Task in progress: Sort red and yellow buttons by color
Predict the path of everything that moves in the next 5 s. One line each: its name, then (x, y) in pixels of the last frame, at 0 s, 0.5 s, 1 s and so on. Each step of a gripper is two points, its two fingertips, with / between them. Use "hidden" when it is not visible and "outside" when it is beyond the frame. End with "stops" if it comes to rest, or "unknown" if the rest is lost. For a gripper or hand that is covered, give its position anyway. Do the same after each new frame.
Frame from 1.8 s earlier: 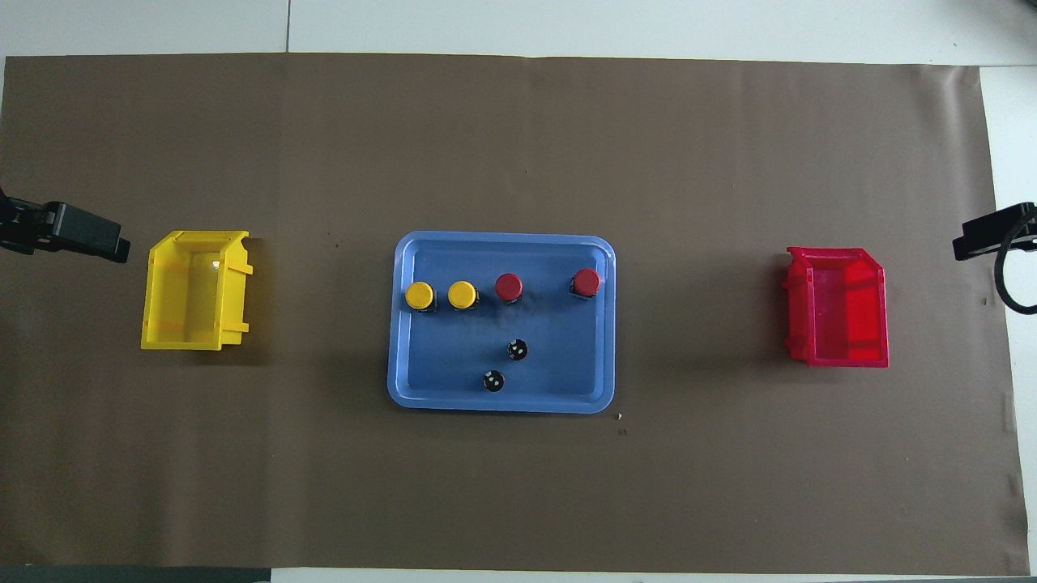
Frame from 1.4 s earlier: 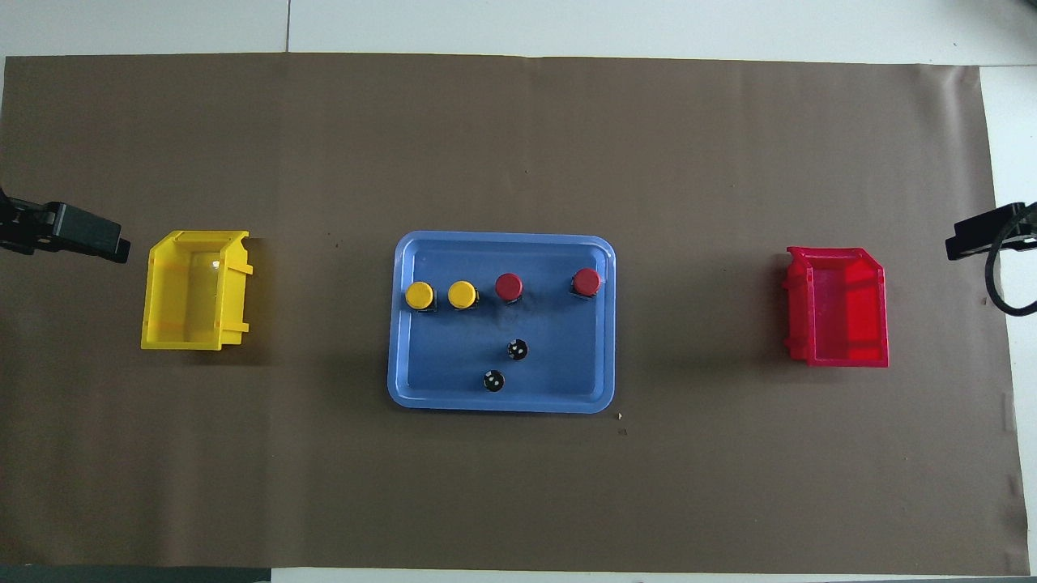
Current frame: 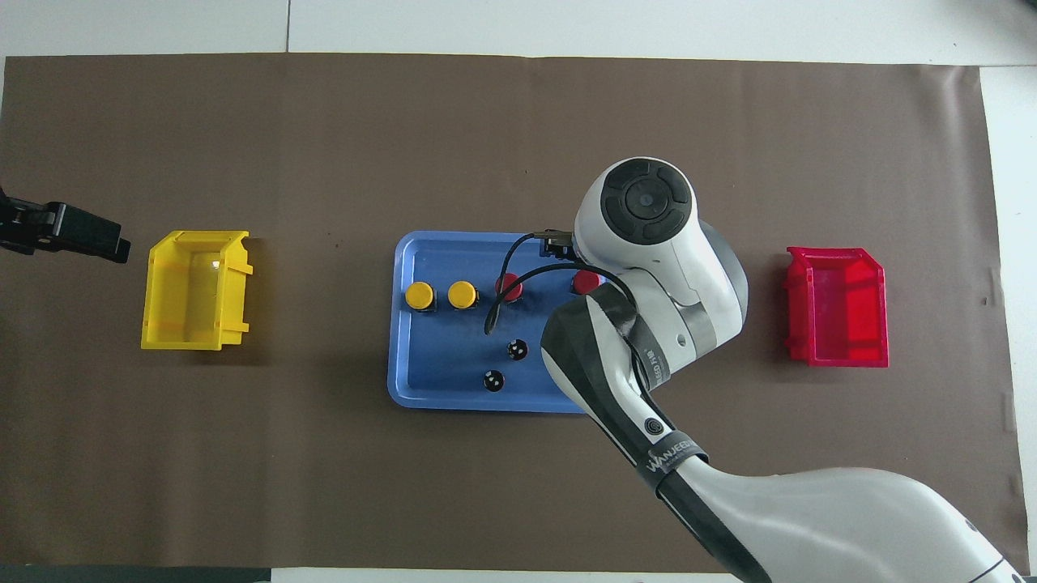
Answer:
red button: (587, 282) (587, 282) hidden hidden hidden hidden hidden hidden hidden (839, 335) (839, 335)
yellow button: (420, 296) (420, 296) (420, 296) (420, 296) hidden (420, 296) (420, 296) (420, 296) (333, 278) (188, 268) (150, 296)
robot's left gripper: (116, 249)/(28, 242) (116, 249)/(28, 242) (116, 249)/(28, 242) (135, 260)/(47, 250) (369, 296)/(297, 289) (437, 291)/(393, 293) (428, 287)/(396, 288) (427, 288)/(401, 289) (369, 262)/(338, 266) (151, 251)/(117, 252) (152, 292)/(122, 293)
robot's right gripper: (624, 254)/(563, 250) (617, 271)/(565, 267) (604, 279)/(565, 278) (632, 247)/(603, 246) (874, 250)/(842, 252) (888, 295)/(861, 298) (869, 318)/(843, 322) (856, 328)/(827, 333) (896, 298)/(843, 307) (720, 251)/(665, 252) (547, 259)/(500, 255)

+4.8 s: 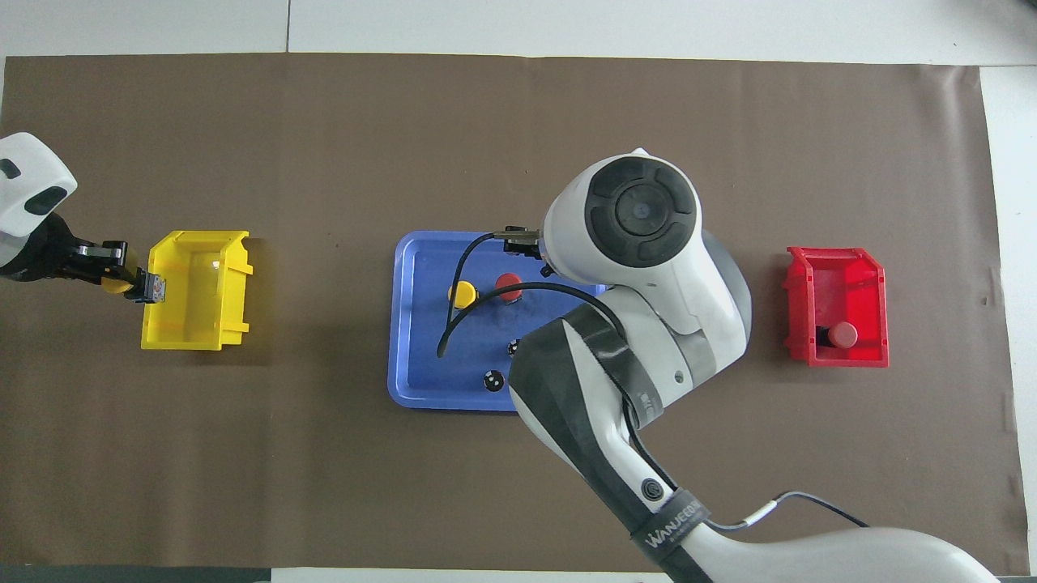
red button: (509, 287) hidden hidden hidden hidden (775, 219) (859, 245) (846, 274) hidden hidden (836, 291)
yellow button: (131, 285) (172, 309) (194, 323) (194, 323) (193, 321) (193, 321) hidden (193, 321) stops
yellow button: (462, 295) (462, 295) (462, 295) (462, 295) (462, 295) (462, 295) (462, 295) hidden hidden (436, 269) (257, 237)
robot's left gripper: (130, 273)/(99, 273) (178, 300)/(149, 300) (199, 313)/(172, 312) (202, 313)/(166, 313) (156, 274)/(101, 273) (174, 221)/(83, 222) (450, 269)/(386, 274) (487, 287)/(427, 289) (481, 287)/(442, 291) (459, 270)/(433, 274) (252, 210)/(220, 211)
robot's right gripper: (581, 250)/(531, 246) (537, 266)/(491, 265) (530, 277)/(486, 278) (532, 281)/(489, 282) (529, 272)/(502, 272) (781, 205)/(748, 207) (888, 227)/(858, 230) (861, 264)/(834, 267) (854, 276)/(828, 279) (849, 283)/(821, 287) (892, 262)/(833, 276)

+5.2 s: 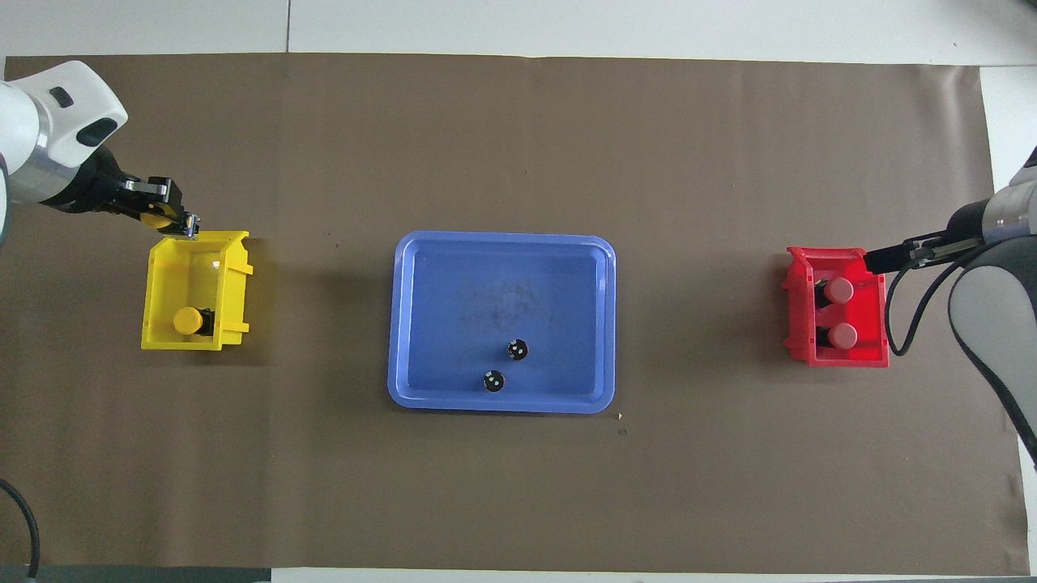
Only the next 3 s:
yellow button: (169, 222) (171, 239) (179, 250) (188, 262) stops
robot's left gripper: (175, 210)/(144, 209) (171, 231)/(143, 228) (183, 254)/(157, 251) (188, 260)/(162, 258) (198, 264)/(172, 261) (192, 246)/(147, 241) (106, 200)/(24, 187)
robot's right gripper: (932, 246)/(866, 261) outside/(961, 263) outside/(977, 262) stops

